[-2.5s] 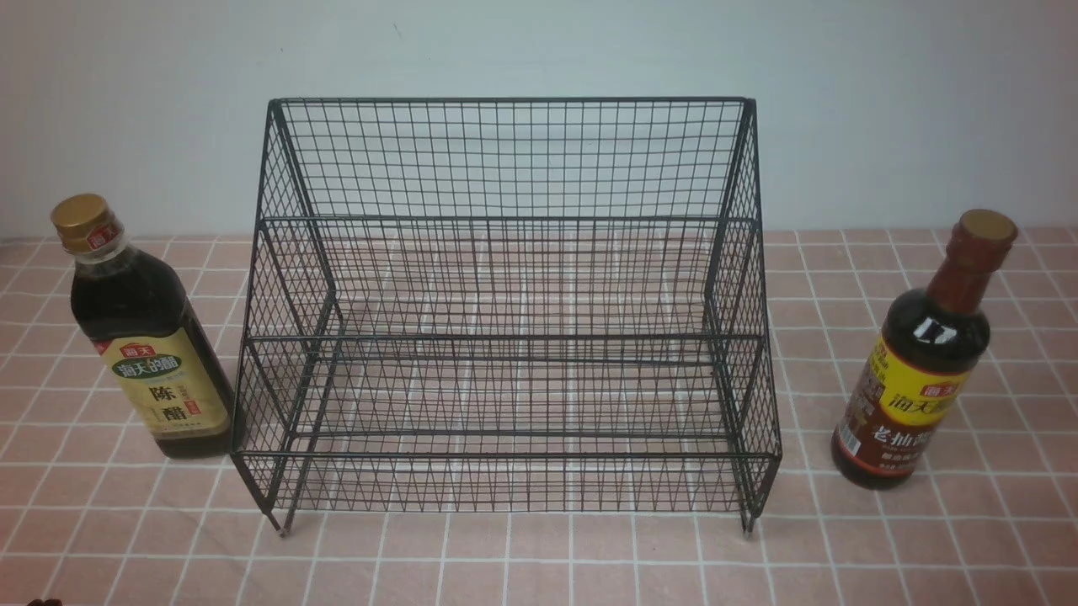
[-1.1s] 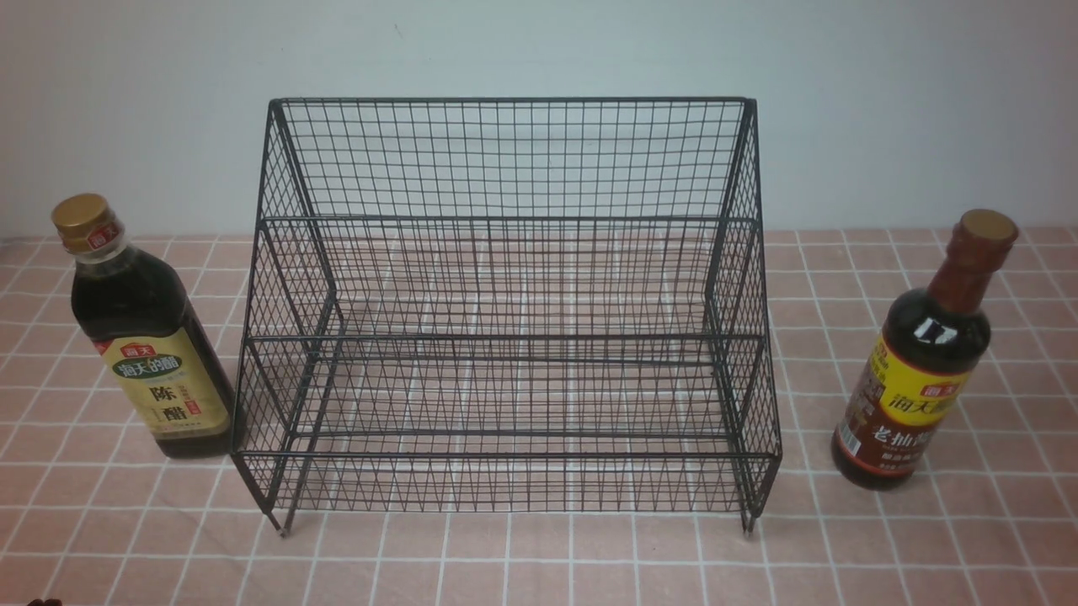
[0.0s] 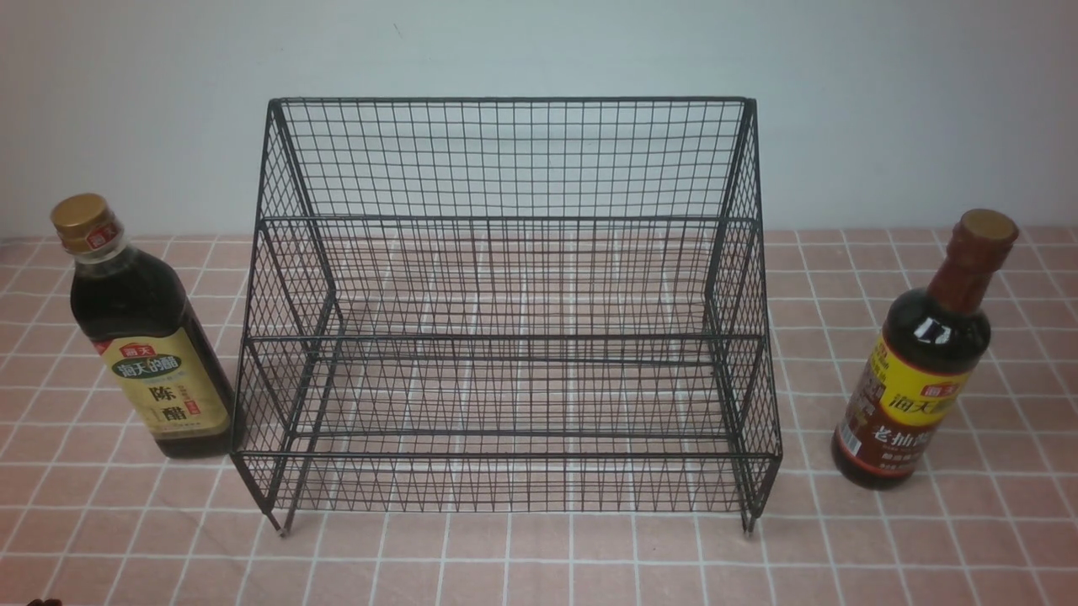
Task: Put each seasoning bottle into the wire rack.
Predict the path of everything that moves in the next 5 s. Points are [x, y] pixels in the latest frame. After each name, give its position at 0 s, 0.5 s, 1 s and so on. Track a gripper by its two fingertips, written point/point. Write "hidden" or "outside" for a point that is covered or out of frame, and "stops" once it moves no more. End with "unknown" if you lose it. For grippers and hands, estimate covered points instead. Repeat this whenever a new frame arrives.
dark soy sauce bottle with red neck: [920, 359] [920, 359] [934, 304] [957, 212] [980, 121] [790, 149] [677, 205] [673, 278] [667, 288] stops
robot's right gripper: outside [923, 184]/[1017, 184] [898, 256]/[969, 256] [974, 217]/[1023, 210] outside outside [629, 18]/[672, 4] [643, 184]/[681, 173] [620, 141]/[699, 123] outside outside

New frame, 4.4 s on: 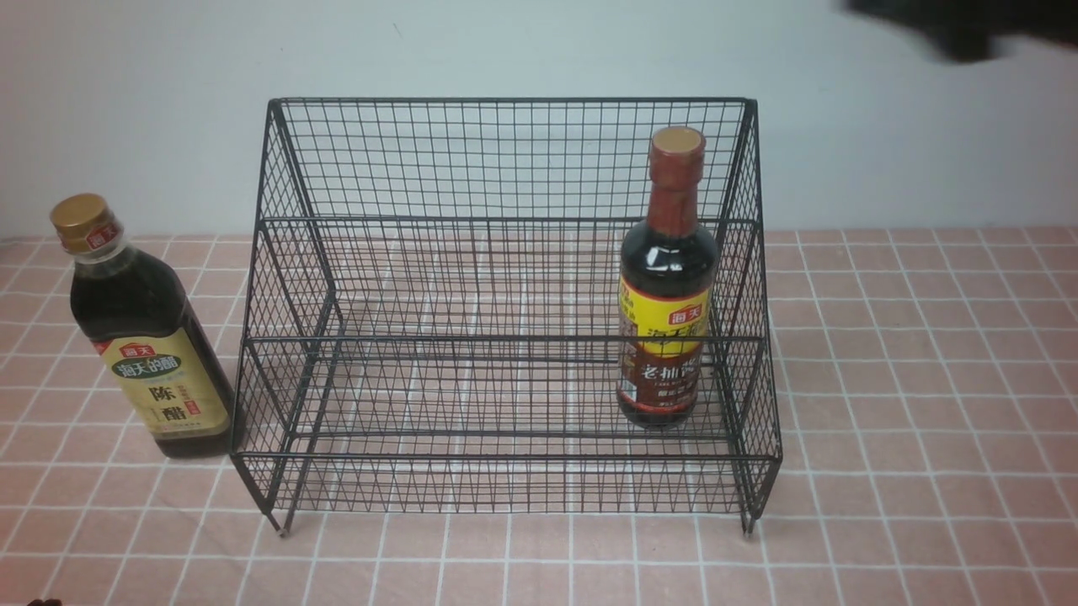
robot's left gripper: outside outside outside outside outside outside outside outside outside outside outside/[108, 129]

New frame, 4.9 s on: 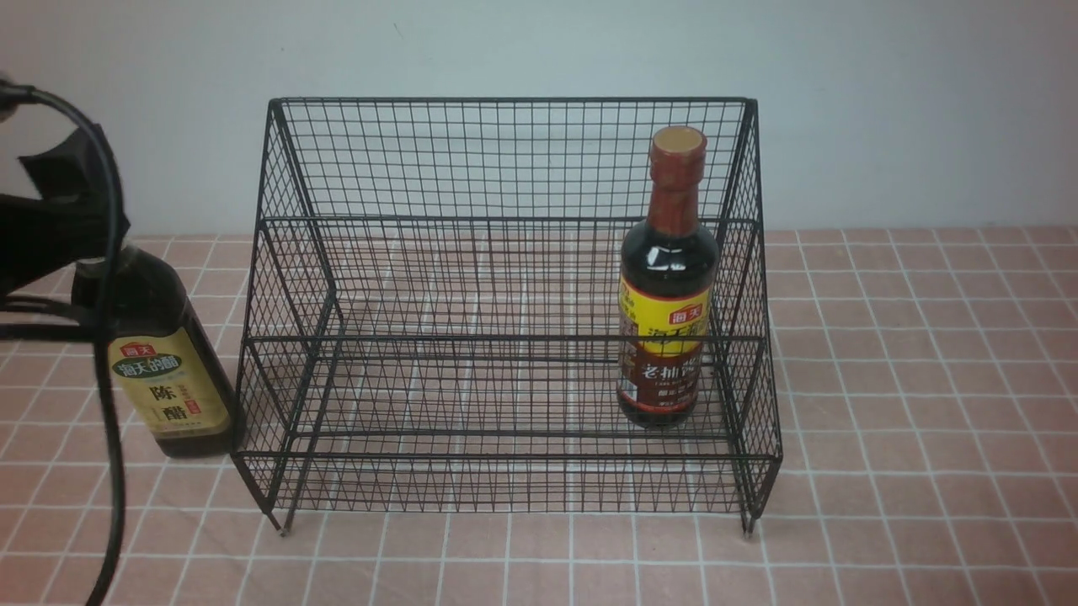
vinegar bottle with gold cap: [147, 337] [147, 337] [103, 226] [59, 115] [57, 3] [220, 32] [356, 66] [376, 118] [368, 170] [385, 204] [394, 221]
robot's left gripper: outside/[102, 127] [18, 173]/[129, 163] [86, 210]/[135, 205] [23, 44]/[82, 42] outside outside outside outside [352, 31]/[395, 30] [336, 28]/[404, 32] outside

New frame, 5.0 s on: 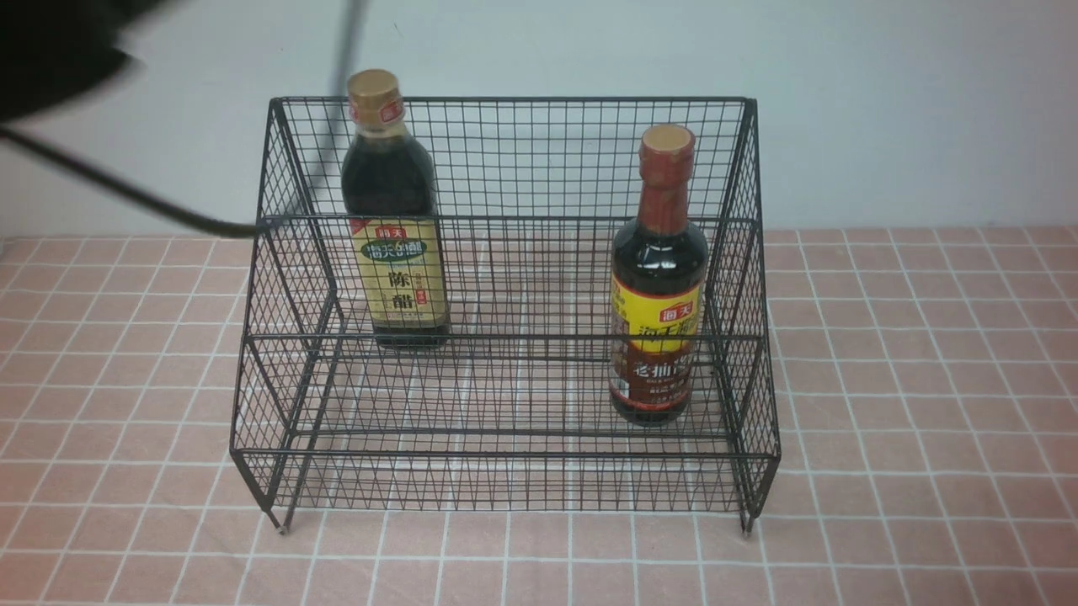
robot's left gripper: outside outside outside outside outside outside outside [34, 553]/[34, 553] outside stops

